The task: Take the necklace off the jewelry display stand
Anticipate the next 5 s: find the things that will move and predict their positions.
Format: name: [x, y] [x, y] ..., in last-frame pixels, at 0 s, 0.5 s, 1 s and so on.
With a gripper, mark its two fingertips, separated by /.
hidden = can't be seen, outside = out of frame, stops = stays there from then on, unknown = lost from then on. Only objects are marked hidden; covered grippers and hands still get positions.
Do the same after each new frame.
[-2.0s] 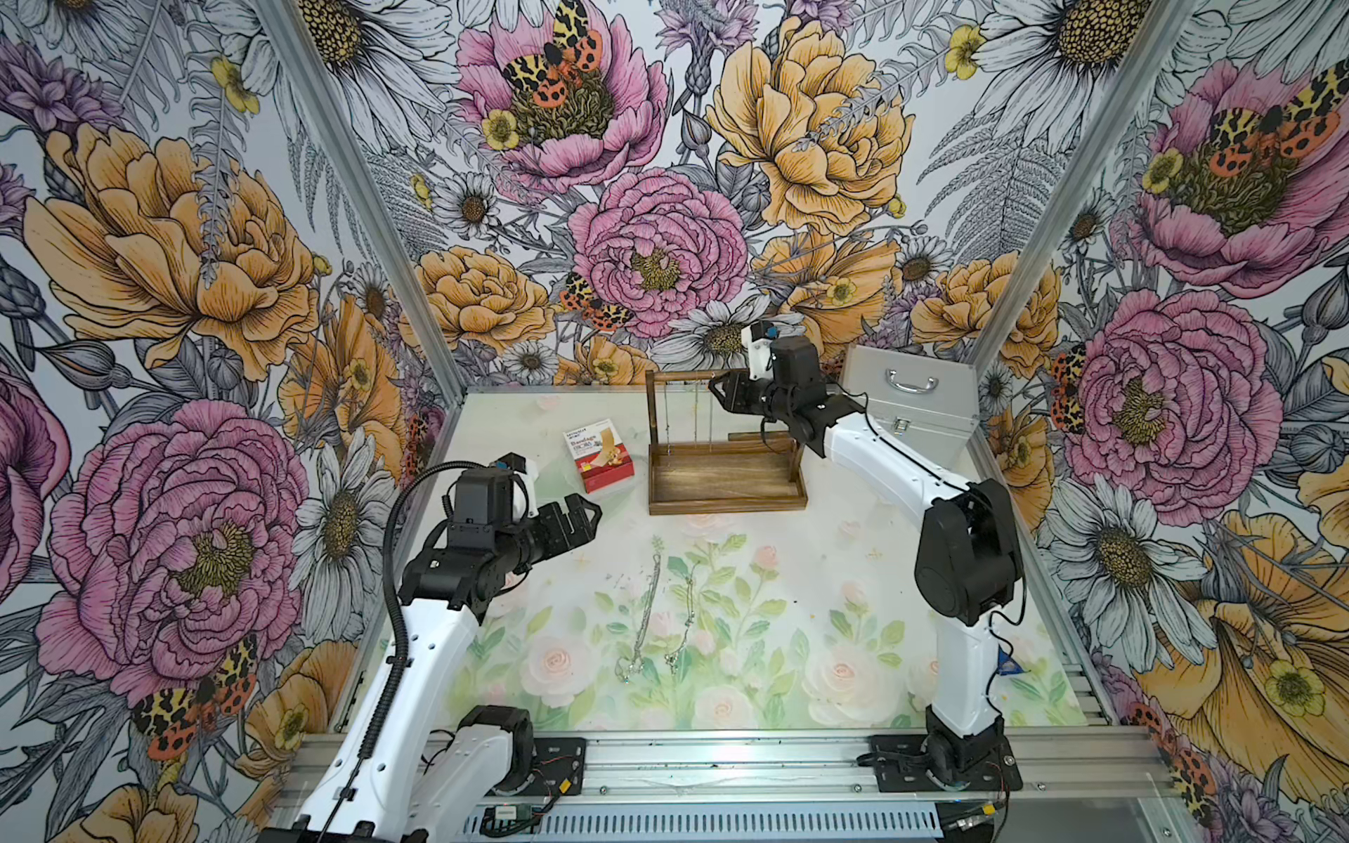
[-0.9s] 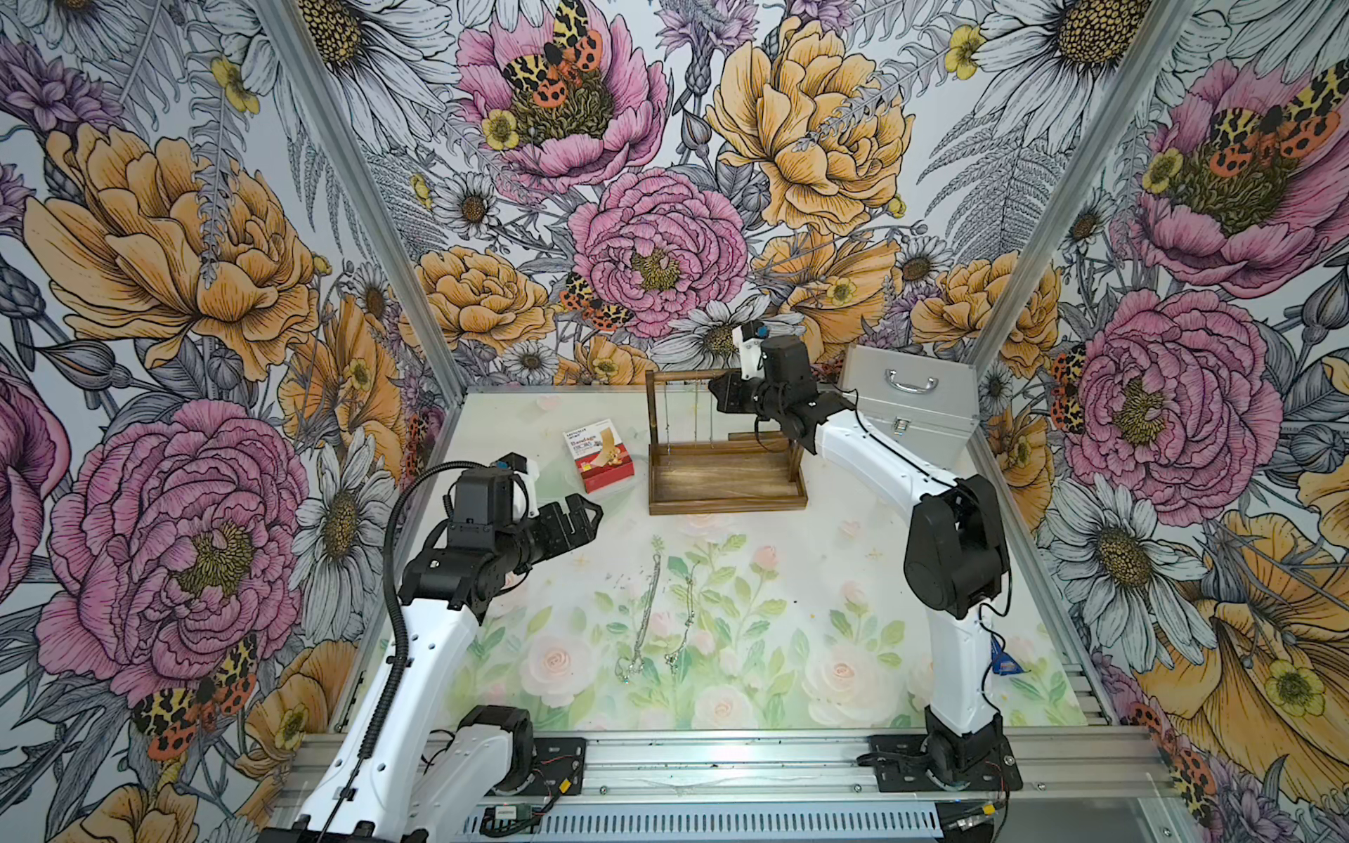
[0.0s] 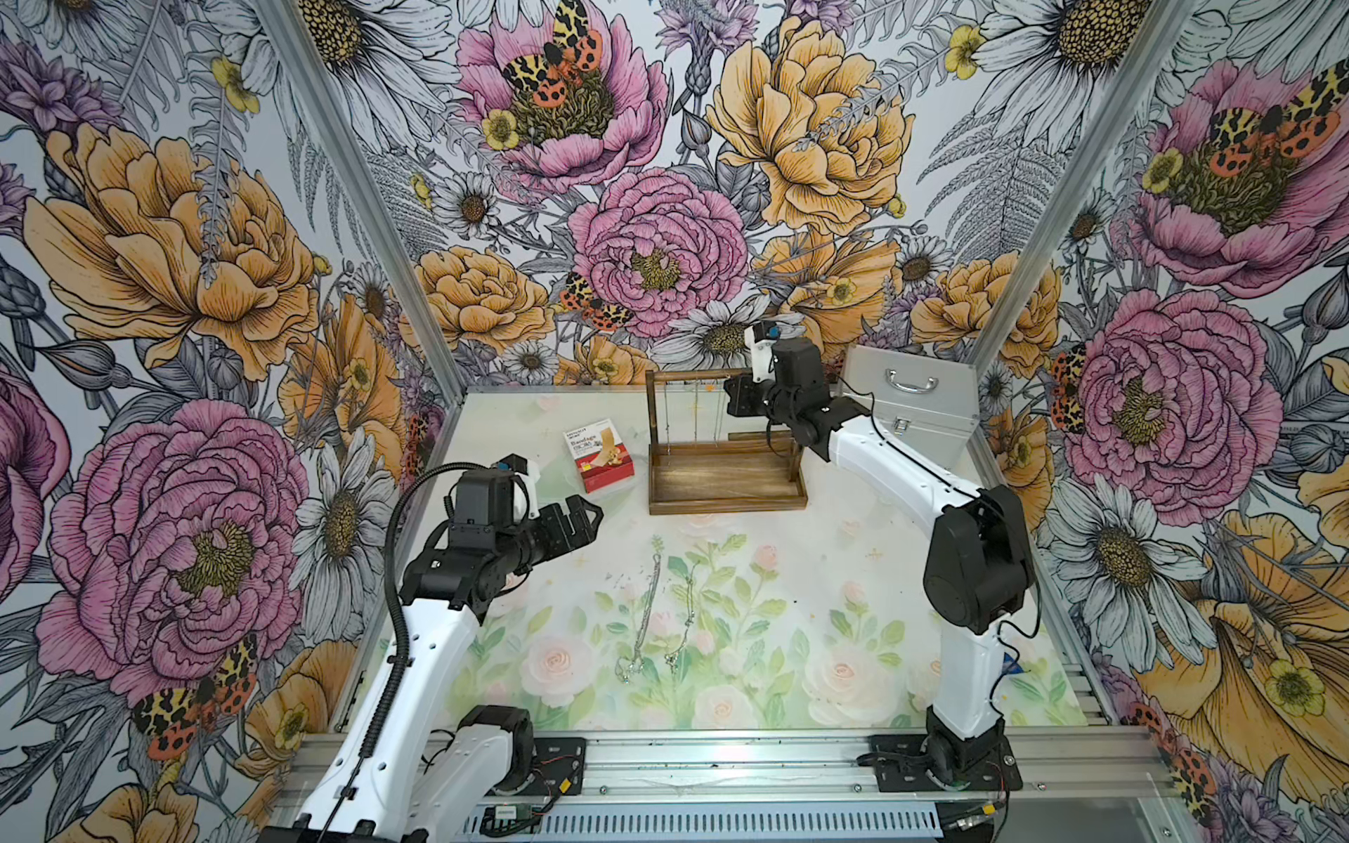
thin gold chain necklace: [723, 411] [761, 411] [777, 411] [796, 408] [818, 395] [830, 390] [809, 420] [773, 467] [746, 513] [762, 528] [769, 539]
robot's left gripper: [553, 533]/[600, 513] [553, 534]/[600, 514] [553, 534]/[600, 514] [553, 534]/[600, 514] [553, 534]/[600, 514] [551, 532]/[599, 512] [559, 523]/[607, 509] [626, 542]/[674, 554] [698, 535]/[749, 569] [717, 512]/[766, 542] [743, 509]/[782, 533]
robot's right gripper: [728, 383]/[728, 383] [765, 379]/[766, 380] [785, 371]/[786, 371] [805, 363]/[806, 363] [827, 344]/[828, 344] [853, 322]/[853, 322] [821, 364]/[822, 364] [785, 422]/[786, 422] [763, 469]/[764, 469] [766, 488]/[767, 488] [768, 491]/[768, 491]

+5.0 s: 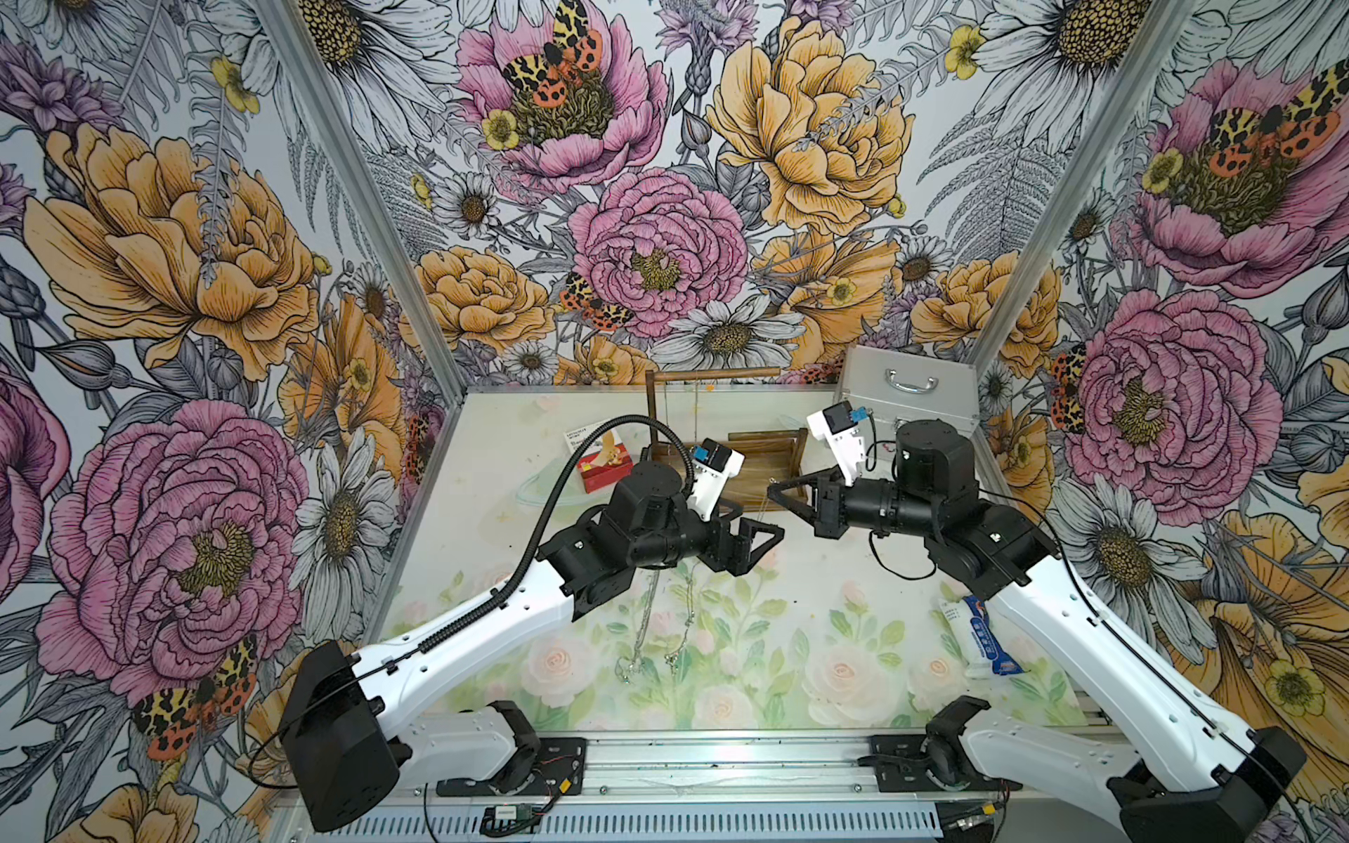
robot's left gripper: [744, 509]/[782, 533] [756, 518]/[788, 538] [773, 525]/[794, 539] [775, 533]/[793, 546] [775, 540]/[792, 553] [769, 543]/[792, 559] [774, 544]/[787, 553] [772, 550]/[783, 558] [774, 555]/[780, 559] [777, 555]/[778, 556] [765, 596]/[766, 597]

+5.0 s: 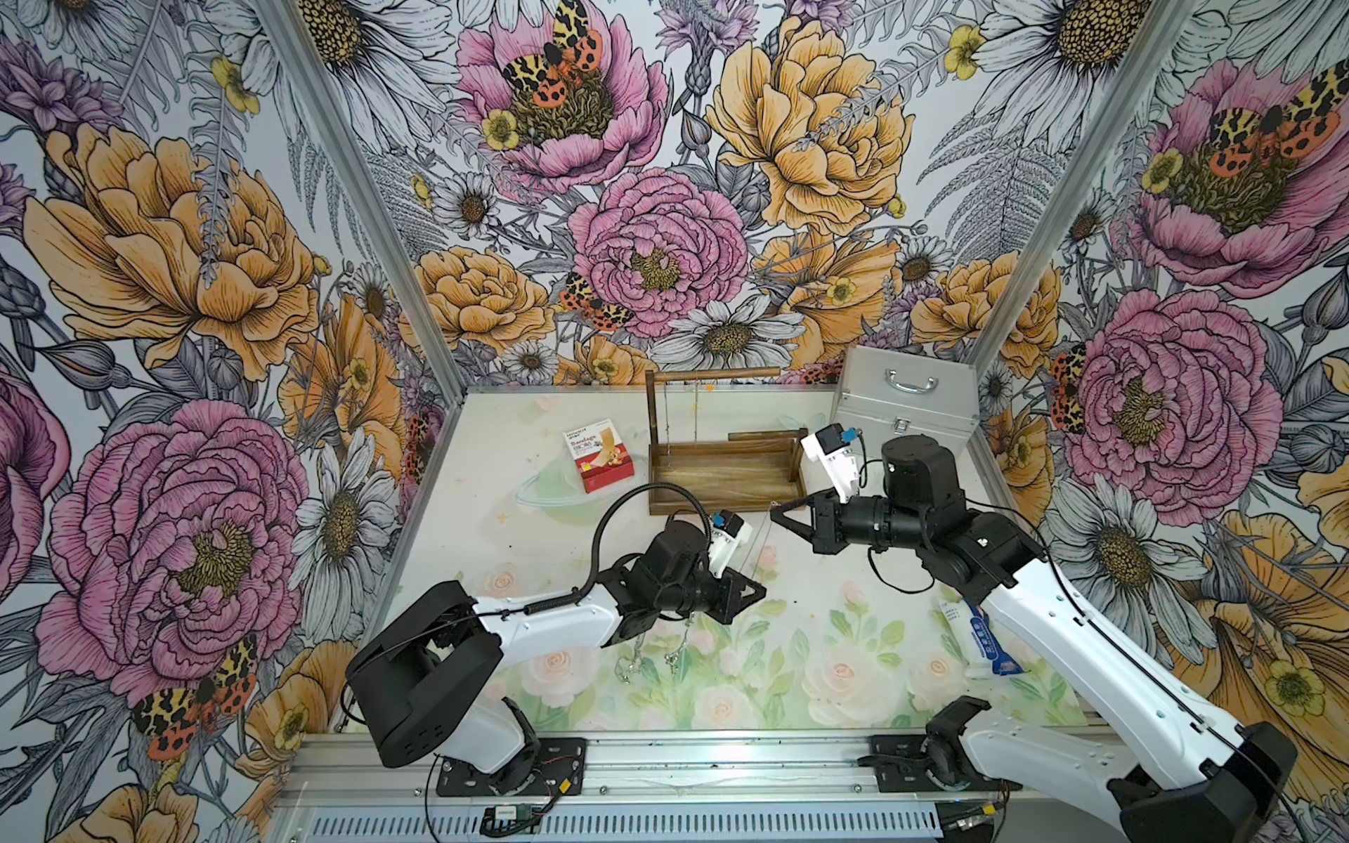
thin gold chain necklace: [757, 556] [756, 591] [748, 618] [742, 630] [739, 636] [733, 636] [733, 636] [731, 636] stops
robot's left gripper: [765, 593]/[766, 594] [761, 651]/[762, 652] [750, 676]/[751, 677] [739, 687]/[740, 687] [742, 684]/[743, 684] [729, 682]/[733, 683] [725, 678]/[736, 679] [717, 673]/[737, 675] [729, 671]/[731, 672] stops
robot's right gripper: [772, 514]/[772, 514] [771, 548]/[771, 548] [758, 570]/[758, 570] [755, 585]/[756, 585] [747, 592]/[748, 592] [742, 588]/[742, 588] [741, 589]/[741, 589] [740, 588]/[741, 588] [733, 583]/[734, 583] stops

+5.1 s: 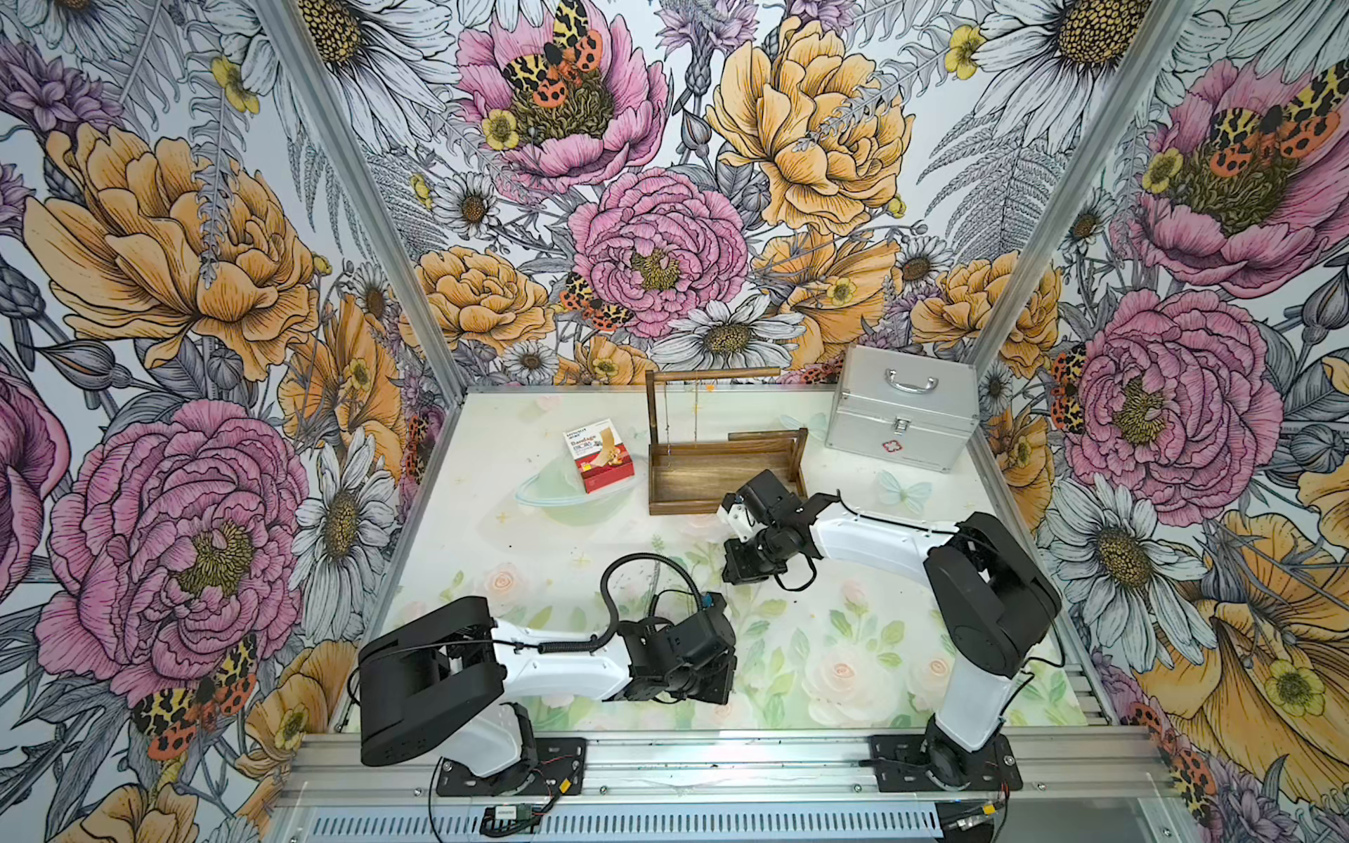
robot's left gripper: [728, 682]/[729, 682] [724, 676]/[725, 676] [720, 670]/[721, 670] [720, 670]/[722, 670] [718, 672]/[719, 672] [715, 673]/[716, 673] [715, 673]/[716, 673] [715, 673]/[716, 674] [716, 673]/[718, 673] [727, 663]/[730, 664] [703, 624]/[730, 627]
robot's right gripper: [724, 578]/[725, 578] [723, 573]/[723, 573] [723, 569]/[724, 569] [722, 569]/[723, 569] [720, 568]/[720, 568] [720, 567]/[721, 567] [720, 567]/[722, 567] [719, 567]/[723, 567] [719, 566]/[727, 566] [725, 562]/[736, 561] [776, 542]/[788, 544]

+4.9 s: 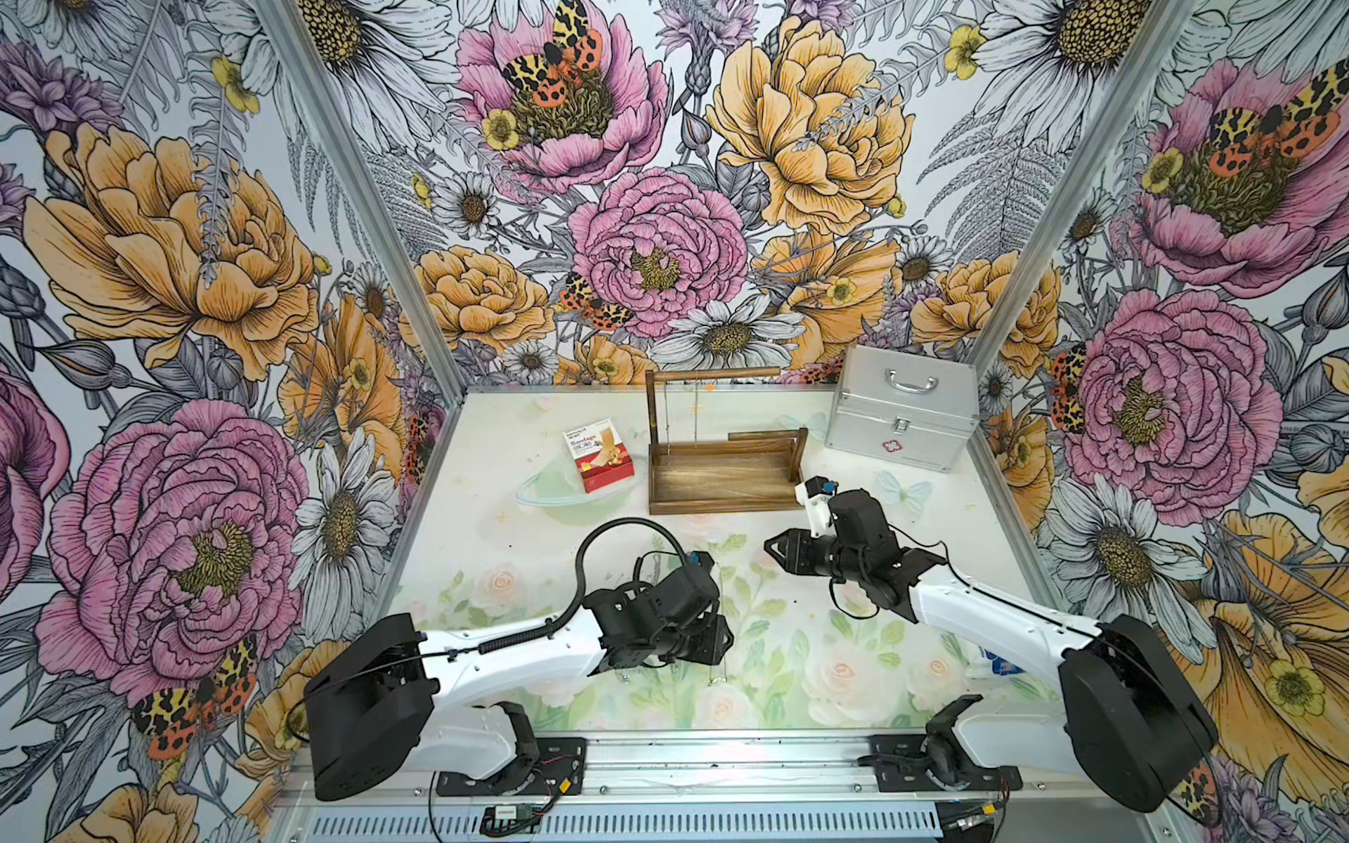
robot's left gripper: [711, 637]/[731, 641] [648, 569]/[694, 566] [575, 509]/[627, 496] [554, 526]/[606, 510] stops
robot's right gripper: [765, 545]/[778, 546] [804, 516]/[818, 518] [824, 501]/[836, 503] [810, 491]/[819, 493] [740, 403]/[748, 403] [698, 390]/[709, 391] stops

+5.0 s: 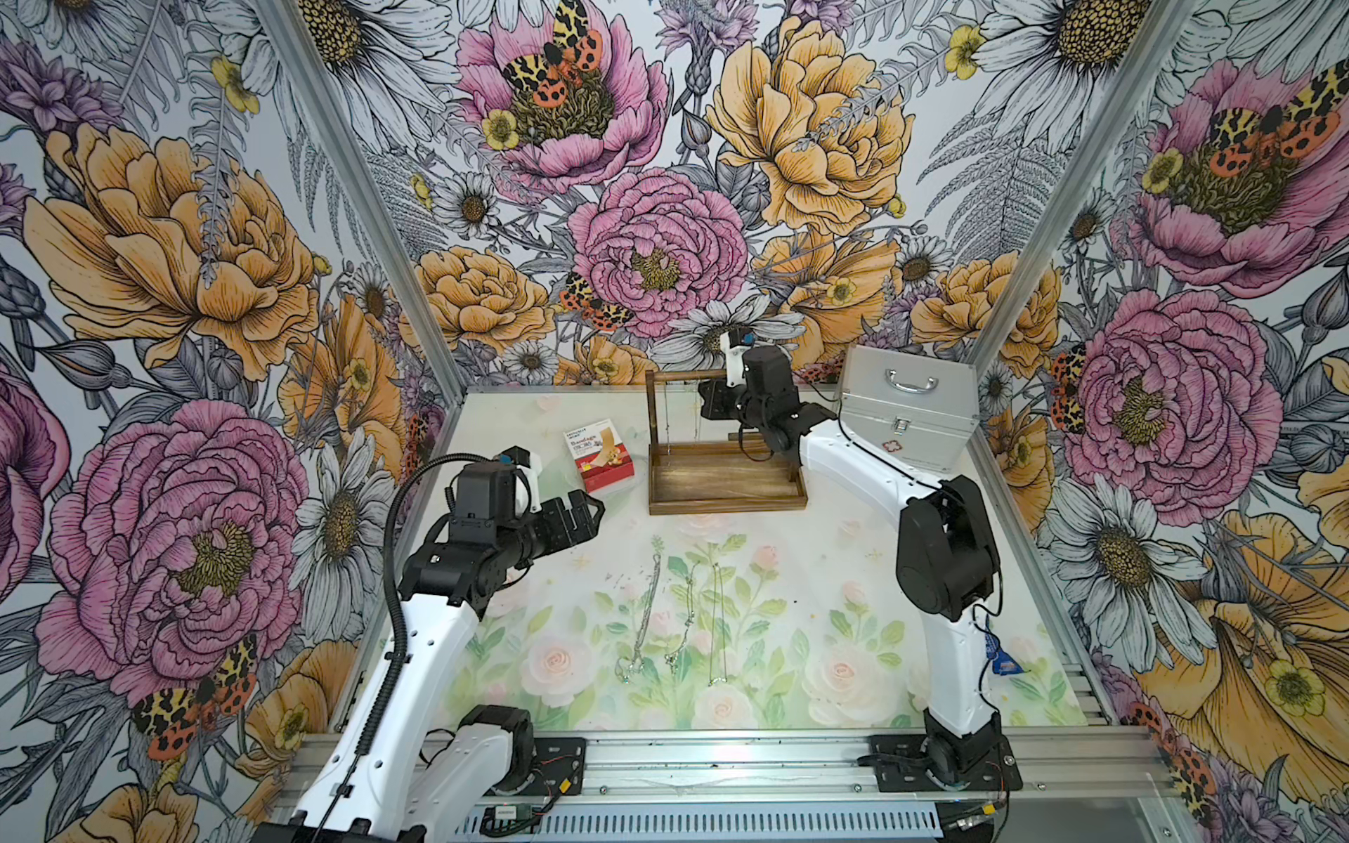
thin necklace with small pendant: [698, 413] [719, 413] [757, 411] [776, 410] [793, 405] [809, 397] [826, 390] [847, 392] [819, 446] [804, 494] [780, 516]
robot's left gripper: [553, 526]/[602, 507] [554, 526]/[602, 508] [552, 527]/[600, 507] [552, 527]/[600, 507] [551, 527]/[599, 507] [551, 527]/[599, 507] [546, 526]/[594, 505] [548, 523]/[595, 503] [569, 513]/[615, 502] [618, 519]/[662, 532] [688, 559]/[732, 596]
robot's right gripper: [701, 386]/[702, 386] [724, 383]/[725, 383] [760, 378]/[761, 378] [783, 374]/[783, 374] [798, 374]/[799, 374] [811, 363]/[812, 363] [842, 340]/[843, 340] [862, 341]/[863, 342] [833, 402]/[833, 402] [811, 460]/[812, 460] [791, 505]/[792, 505]

